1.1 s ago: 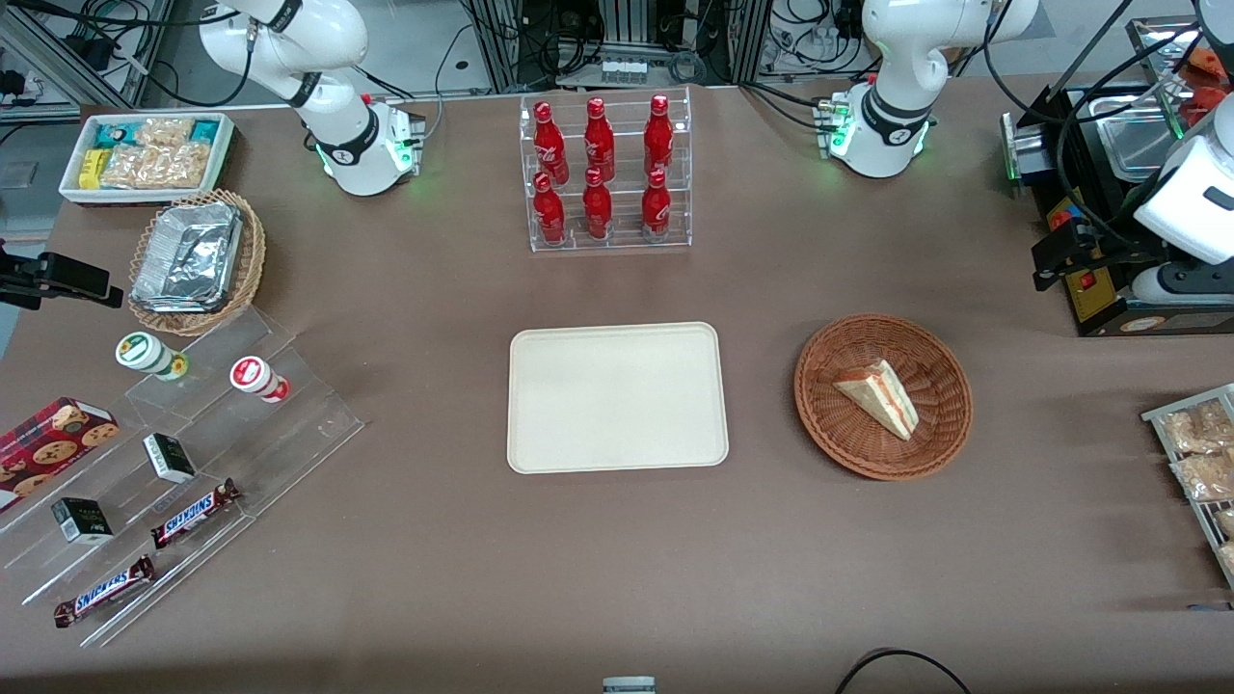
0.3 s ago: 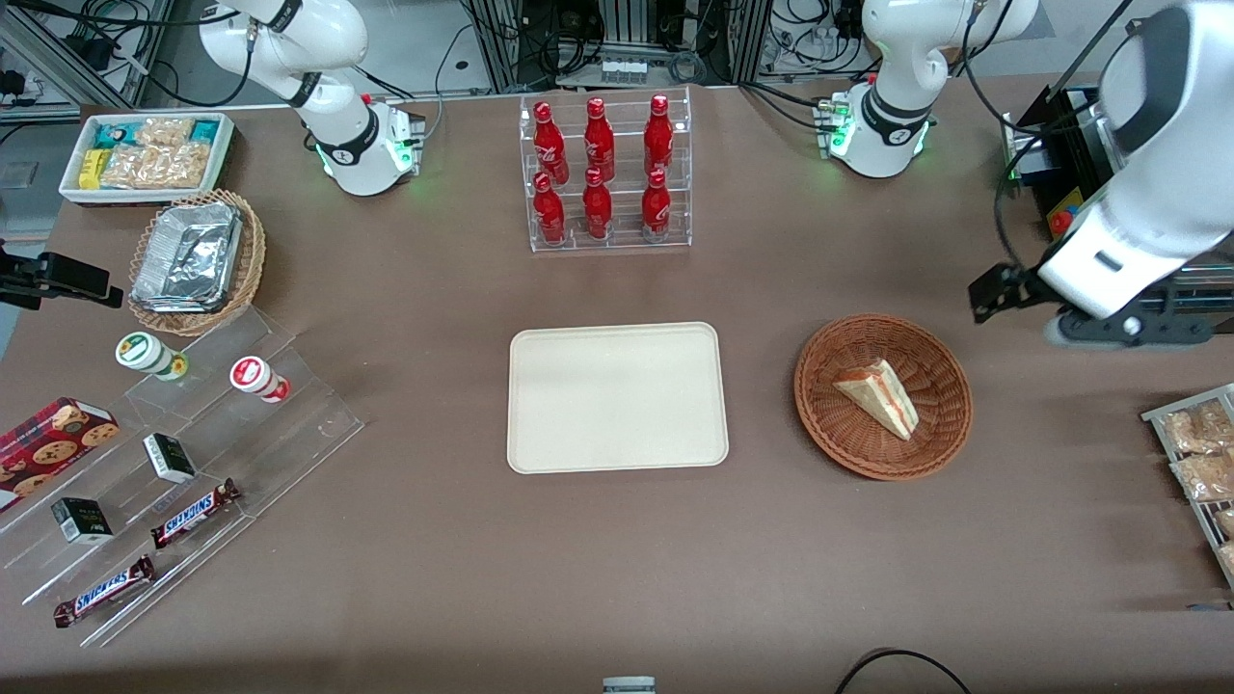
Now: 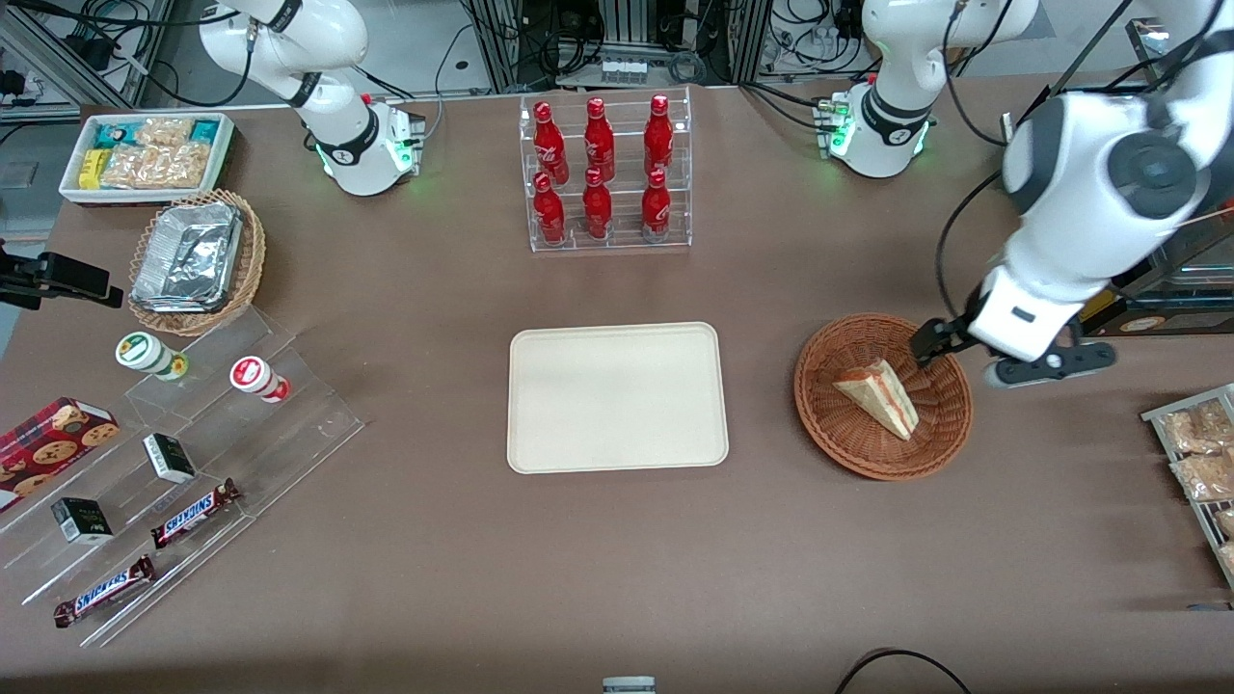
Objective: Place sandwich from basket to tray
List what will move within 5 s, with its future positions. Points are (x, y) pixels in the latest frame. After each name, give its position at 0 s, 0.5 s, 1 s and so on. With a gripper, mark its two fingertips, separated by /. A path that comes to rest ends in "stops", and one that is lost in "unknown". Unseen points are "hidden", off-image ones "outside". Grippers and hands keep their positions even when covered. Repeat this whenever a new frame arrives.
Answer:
triangular sandwich: (879, 397) (879, 397) (879, 397) (879, 397) (879, 397) (882, 400) (897, 410) (886, 409) (740, 403) (654, 405) (639, 402)
gripper: (926, 360)/(991, 349) (893, 381)/(940, 355) (879, 393)/(918, 362) (871, 394)/(909, 364) (857, 395)/(895, 366) (861, 392)/(886, 373) (886, 397)/(897, 388) (886, 387)/(895, 381) (721, 367)/(731, 365) (621, 371)/(630, 371) (613, 376)/(621, 376)

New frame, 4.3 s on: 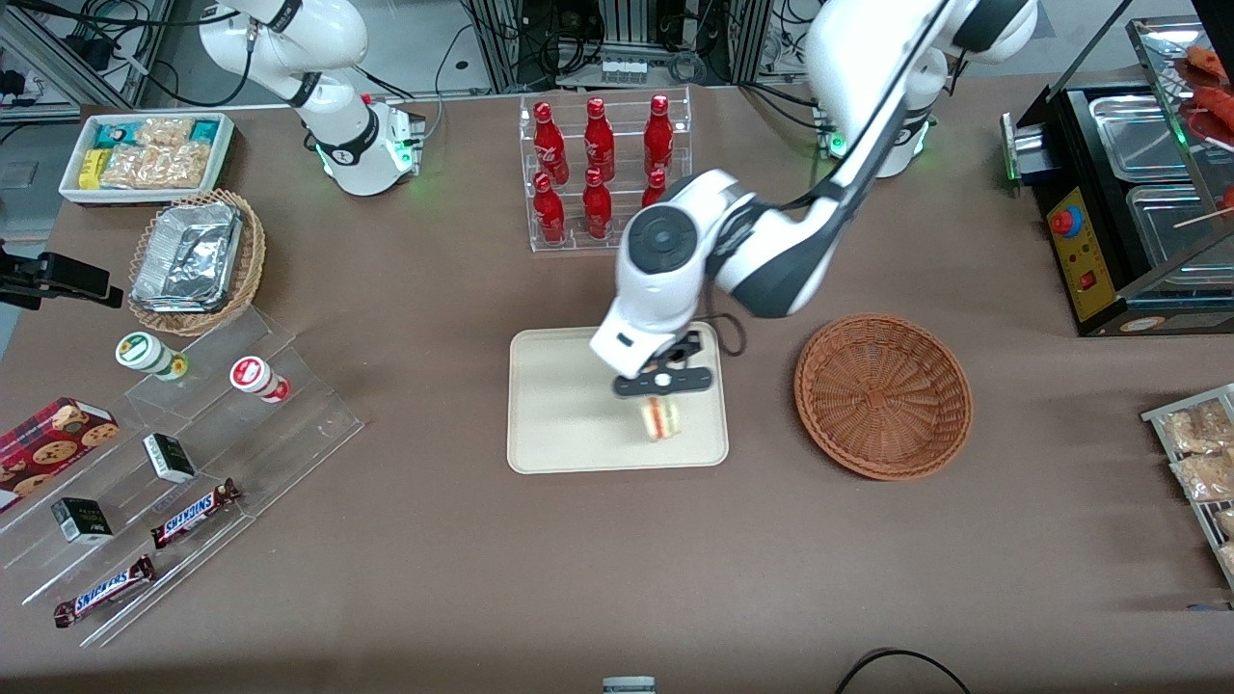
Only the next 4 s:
triangular sandwich: (659, 407) (645, 403) (631, 400) (619, 397) stops
gripper: (647, 368)/(657, 367) (610, 373)/(618, 373) (614, 376)/(623, 377) (594, 376)/(633, 378) (617, 376)/(680, 373) (769, 395)/(839, 380) (885, 378)/(960, 369) (967, 324)/(1046, 324) (1010, 307)/(1088, 306)

